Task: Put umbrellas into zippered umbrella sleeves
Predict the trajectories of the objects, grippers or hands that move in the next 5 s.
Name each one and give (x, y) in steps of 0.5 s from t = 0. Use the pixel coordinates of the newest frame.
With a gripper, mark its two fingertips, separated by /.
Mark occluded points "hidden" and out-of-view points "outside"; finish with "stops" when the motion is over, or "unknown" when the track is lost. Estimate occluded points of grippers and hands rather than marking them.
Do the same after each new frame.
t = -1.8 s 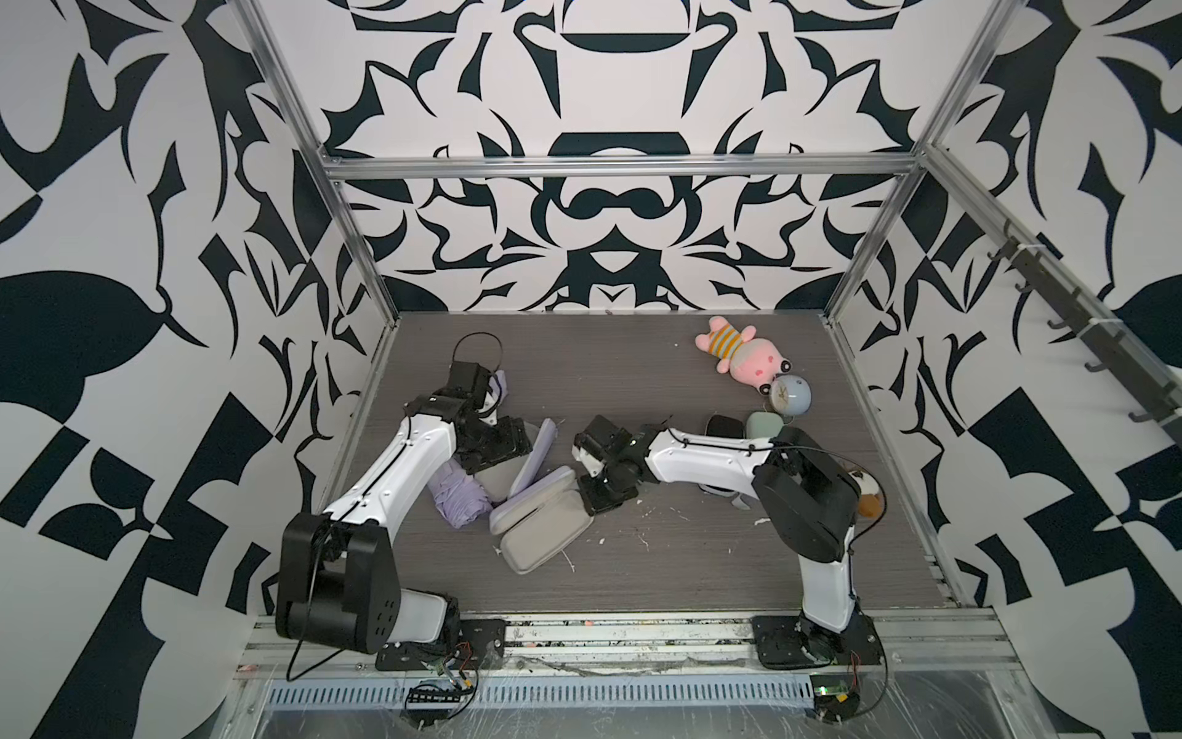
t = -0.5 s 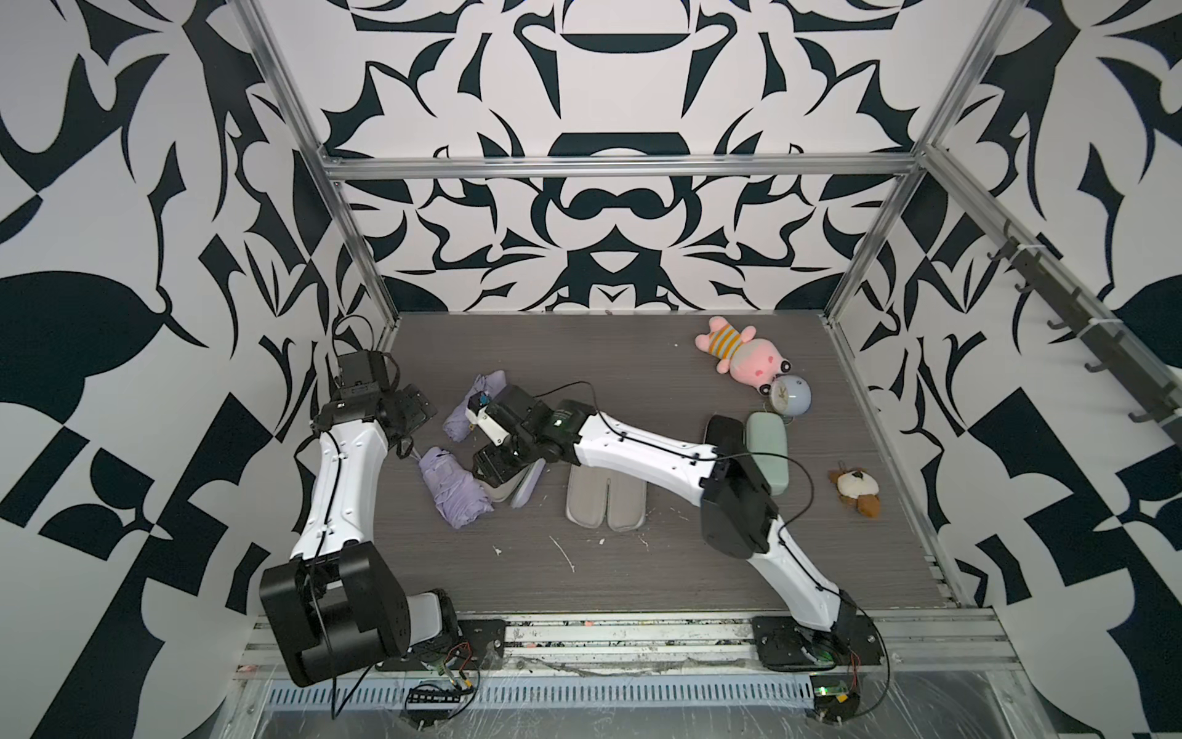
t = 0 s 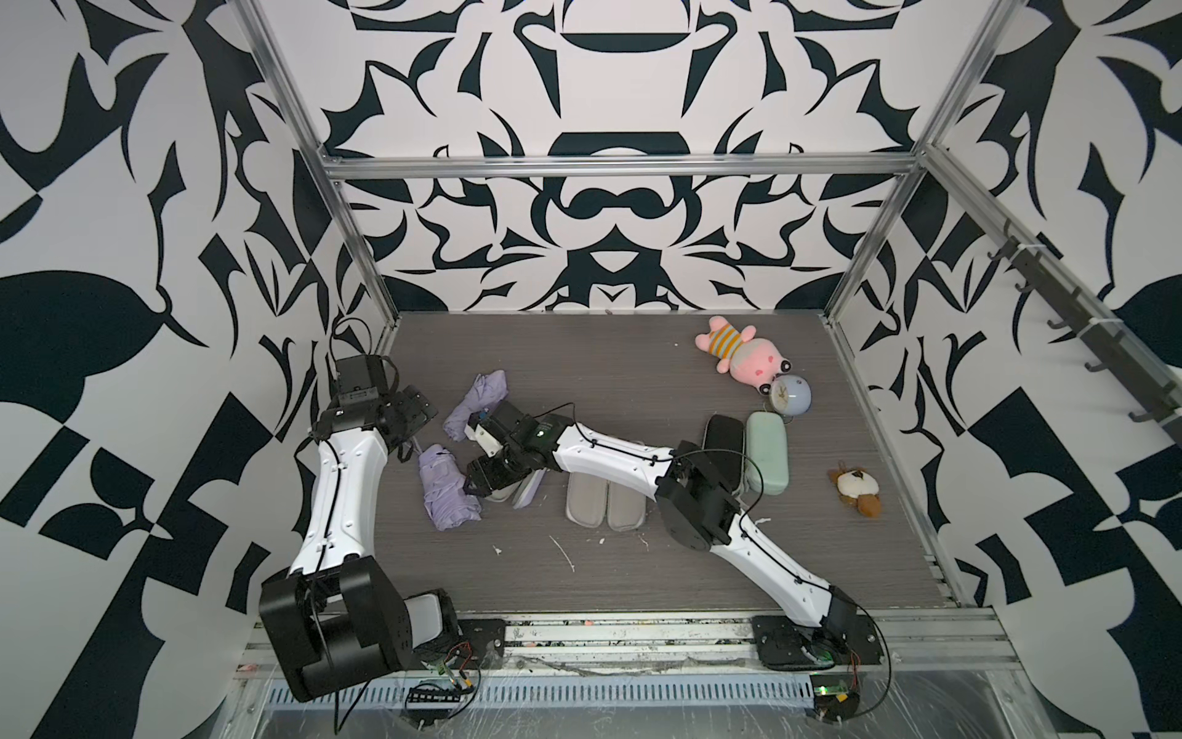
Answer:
lavender zippered umbrella sleeve: (606, 486) (606, 486) (608, 485) (616, 483) (613, 486) (614, 486) (619, 484) (646, 469) (658, 457) (645, 456) (646, 458)
lavender zippered umbrella sleeve: (515, 466) (514, 469) (522, 468) (554, 454) (555, 454) (558, 450) (560, 449) (557, 452) (536, 456) (499, 459) (502, 458)
folded lavender umbrella: (447, 488) (448, 488) (456, 484) (486, 471) (485, 473) (502, 468) (591, 432) (644, 451) (675, 458) (666, 458) (663, 485)
robot's left gripper: (384, 444)/(422, 409) (375, 513)/(402, 465) (433, 502)/(441, 468) (469, 485)/(477, 457) (465, 493)/(471, 470) (434, 458)/(451, 425) (510, 429)/(553, 418) (553, 471)/(589, 470) (525, 490)/(554, 480) (568, 439)/(604, 430) (600, 459)/(618, 453)
robot's right gripper: (462, 485)/(483, 476) (448, 484)/(470, 477) (453, 486)/(465, 484) (518, 436)/(540, 429) (472, 470)/(494, 460) (482, 450)/(482, 450) (596, 428)/(597, 428) (639, 491)/(639, 491) (676, 446)/(677, 446) (669, 444)/(669, 444) (669, 478)/(669, 479)

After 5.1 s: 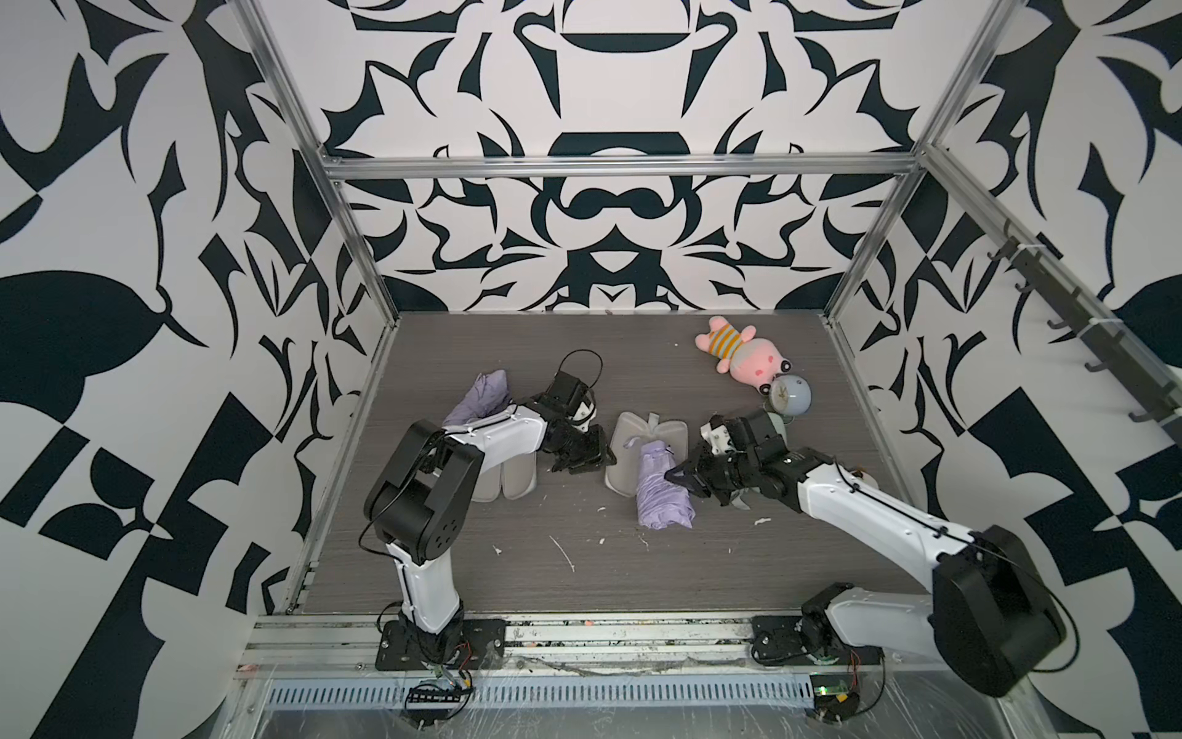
lavender zippered umbrella sleeve: (646, 458) (646, 456) (641, 450) (629, 459) (620, 468) (621, 468) stops
folded lavender umbrella: (661, 486) (642, 470) (626, 456) (620, 465) (610, 473) (612, 476) (617, 478) (622, 480) (622, 479) (622, 477) (608, 442)
robot's left gripper: (601, 468)/(616, 463) (615, 492)/(617, 491) (615, 490)/(616, 490) (597, 492)/(605, 489) (567, 485)/(581, 477) (579, 492)/(582, 490) (592, 493)/(593, 493) stops
robot's right gripper: (666, 478)/(666, 479) (644, 465)/(644, 465) (632, 444)/(632, 445) (630, 444)/(646, 455) (600, 470)/(633, 469) (587, 486)/(621, 476) (606, 467)/(611, 466) (605, 453)/(606, 453) (592, 468)/(636, 457) (602, 490)/(625, 484) (596, 447)/(609, 447)

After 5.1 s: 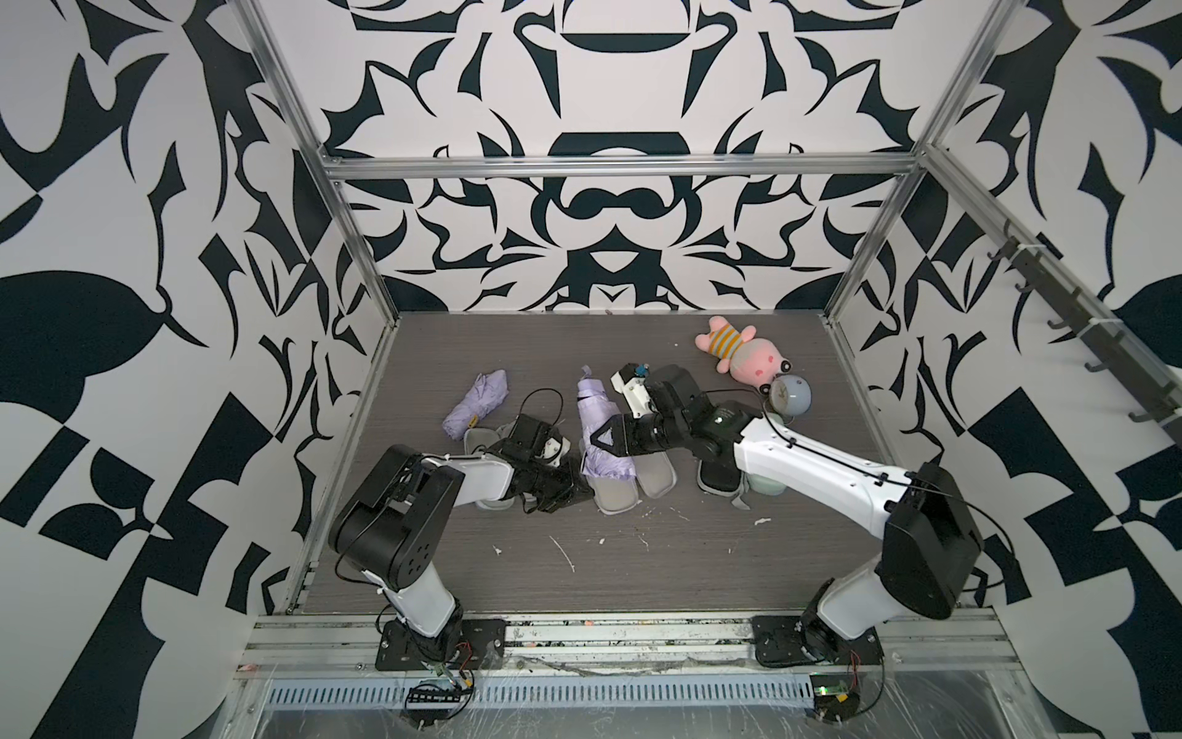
folded lavender umbrella: (602, 429) (614, 462) (610, 474) (615, 479) (617, 480) (617, 480) (622, 480) (626, 473) (626, 466) hidden hidden
robot's left gripper: (593, 496)/(594, 496) (594, 496)/(595, 496) (594, 497)/(595, 497) (578, 491)/(591, 481) (582, 486)/(592, 478) (574, 485)/(593, 469) (596, 493)/(609, 483) (609, 486)/(612, 483) (600, 486)/(616, 471) (610, 471)/(623, 460) (619, 471)/(633, 459)
robot's right gripper: (593, 440)/(605, 439) (616, 478)/(627, 479) (596, 480)/(611, 479) (589, 466)/(617, 464) (602, 480)/(615, 479) (610, 447)/(638, 446) (641, 471)/(667, 479) (596, 485)/(618, 490) (605, 482)/(618, 488) (646, 436)/(660, 446) (654, 463)/(666, 470)

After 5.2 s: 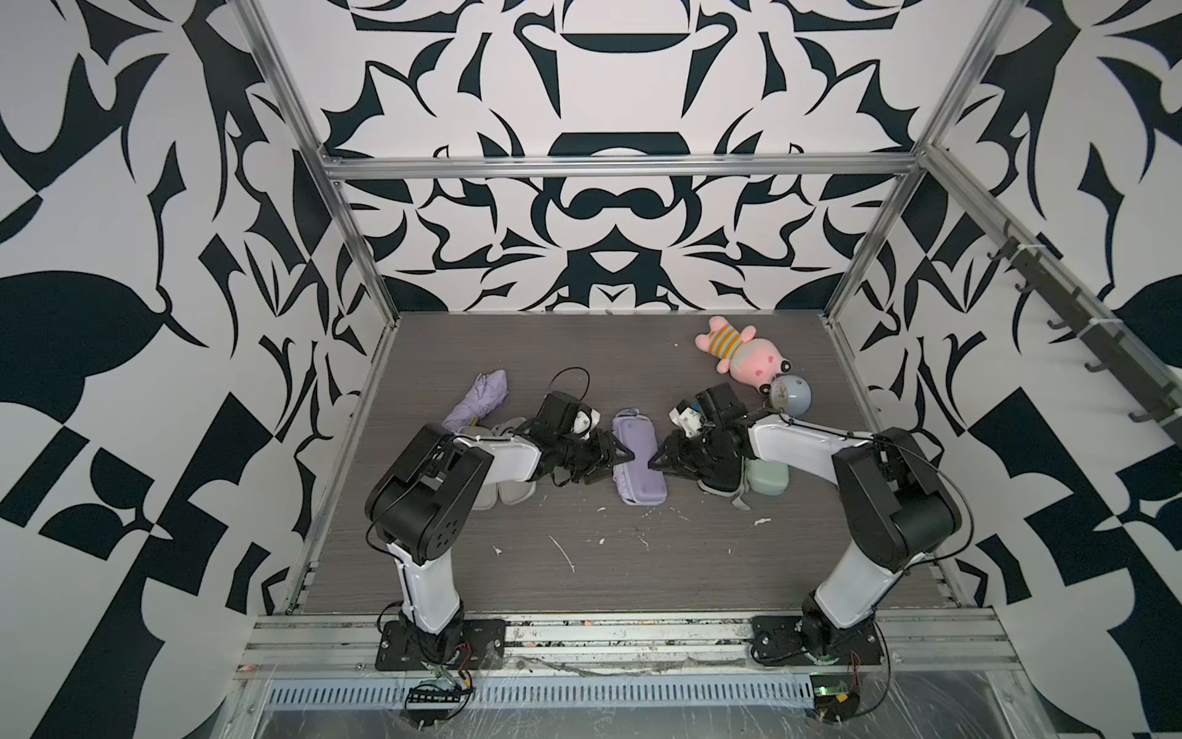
lavender zippered umbrella sleeve: (637, 460) (628, 451) (633, 450) (639, 440) (632, 432) (611, 427) stops
robot's left gripper: (620, 471)/(635, 458) (620, 464)/(632, 455) (624, 467)/(625, 466) (635, 453)/(636, 450) (608, 428)/(617, 411) (617, 417)/(620, 411) (609, 404)/(613, 403) (619, 426)/(624, 426) stops
robot's right gripper: (648, 465)/(658, 471) (640, 459)/(644, 463) (655, 450)/(671, 467) (636, 459)/(647, 473) (635, 444)/(638, 450) (609, 447)/(613, 454) (653, 432)/(671, 418) (636, 440)/(648, 422) (640, 445)/(651, 428) (636, 452)/(646, 437) (639, 439)/(639, 438)

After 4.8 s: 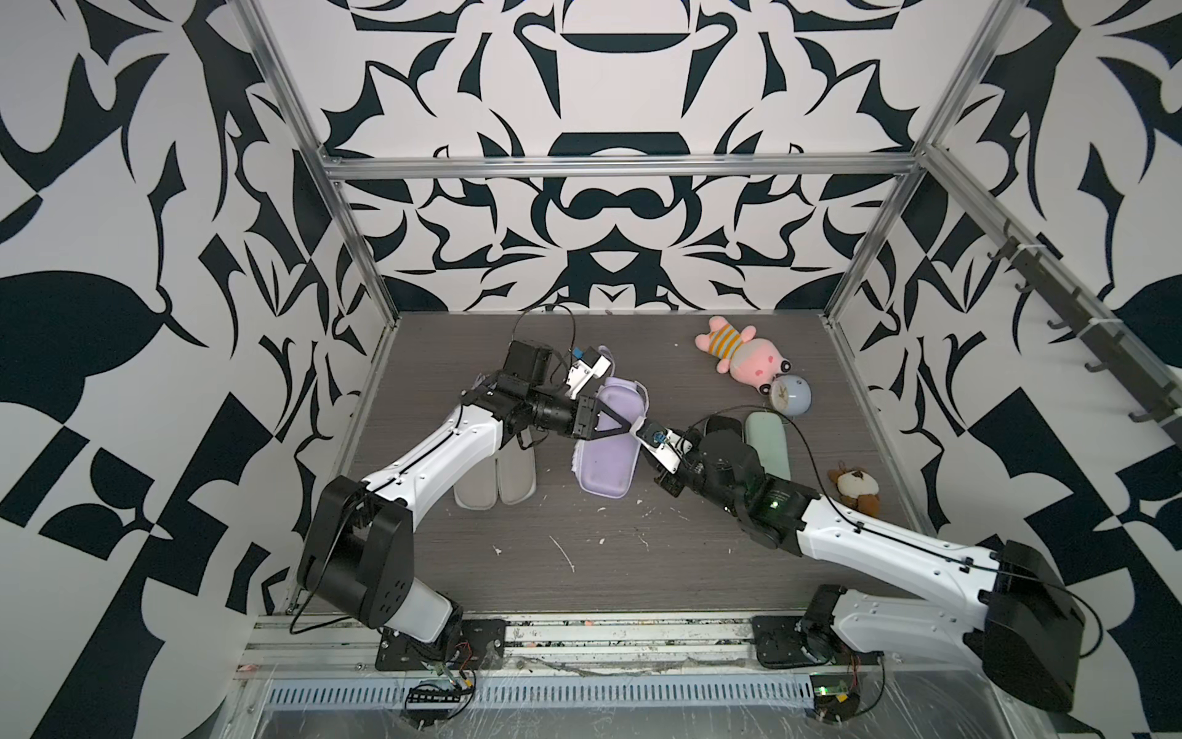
lavender zippered umbrella sleeve: (611, 438) (599, 423) (600, 419) (597, 406) (609, 392) (628, 382) (633, 393) (620, 437) (616, 460) (626, 452) (637, 443)
robot's left gripper: (624, 430)/(630, 430) (613, 416)/(619, 415) (599, 406)/(606, 402) (596, 395)/(603, 390) (586, 371)/(591, 363) (606, 379)/(613, 365) (540, 351)/(572, 343) (600, 425)/(628, 439) (615, 459)/(630, 466) (630, 451)/(635, 448) (642, 437)/(647, 432)
robot's right gripper: (635, 443)/(642, 433) (631, 452)/(631, 451) (606, 479)/(606, 479) (596, 462)/(596, 462) (638, 424)/(657, 427) (629, 406)/(634, 412) (667, 401)/(670, 403) (646, 447)/(648, 446) (644, 449)/(645, 449) (657, 415)/(676, 419) (653, 429)/(670, 438)

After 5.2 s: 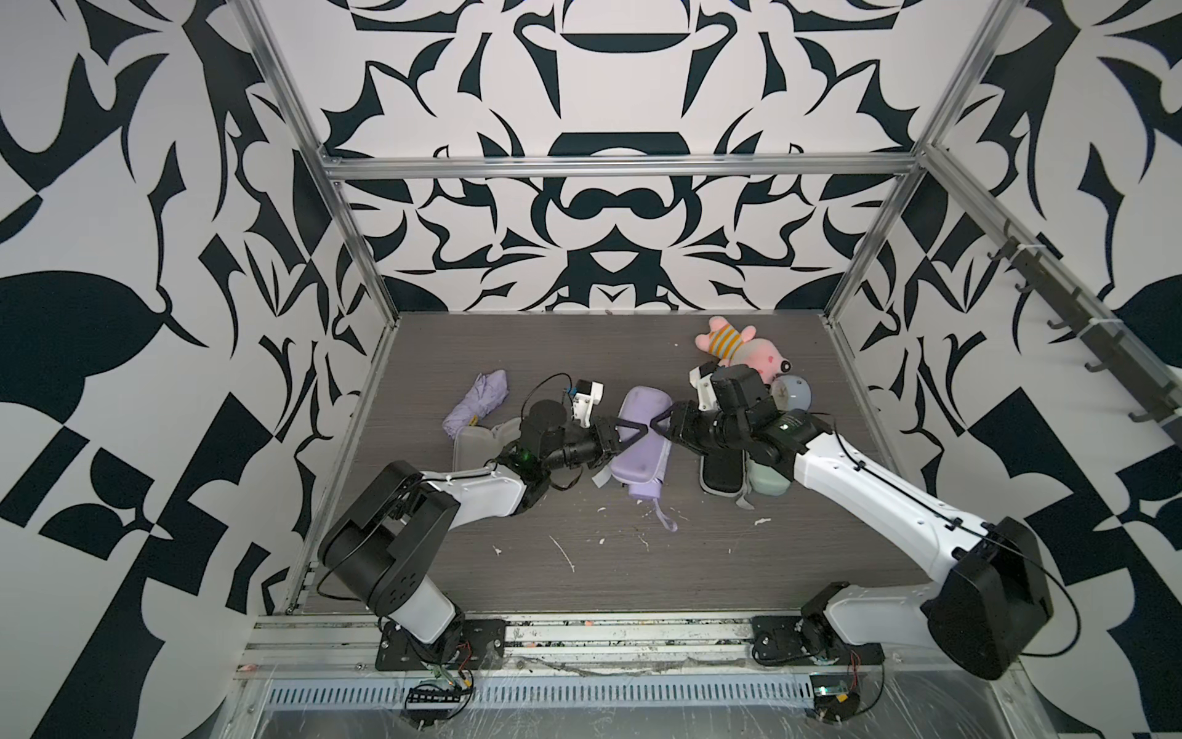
lavender zippered umbrella sleeve: (641, 440) (637, 432) (634, 425) (629, 415) (623, 405) (619, 400) (624, 411) (628, 423) (621, 447) (622, 451) (630, 436)
robot's left gripper: (643, 436)/(647, 431) (643, 442)/(654, 431) (643, 425)/(648, 416) (632, 400)/(634, 395) (635, 400)/(637, 395) (632, 401)/(634, 389) (633, 406)/(634, 399) (634, 430)/(641, 430) (629, 459)/(636, 463) (629, 460)/(636, 463) (639, 444)/(644, 445)
robot's right gripper: (652, 424)/(665, 432) (641, 416)/(649, 423) (634, 397)/(638, 406) (659, 426)/(668, 442) (650, 443)/(653, 449) (635, 439)/(635, 439) (645, 451)/(651, 456) (695, 423)/(705, 413) (663, 433)/(672, 416) (666, 442)/(676, 424) (684, 437)/(695, 434)

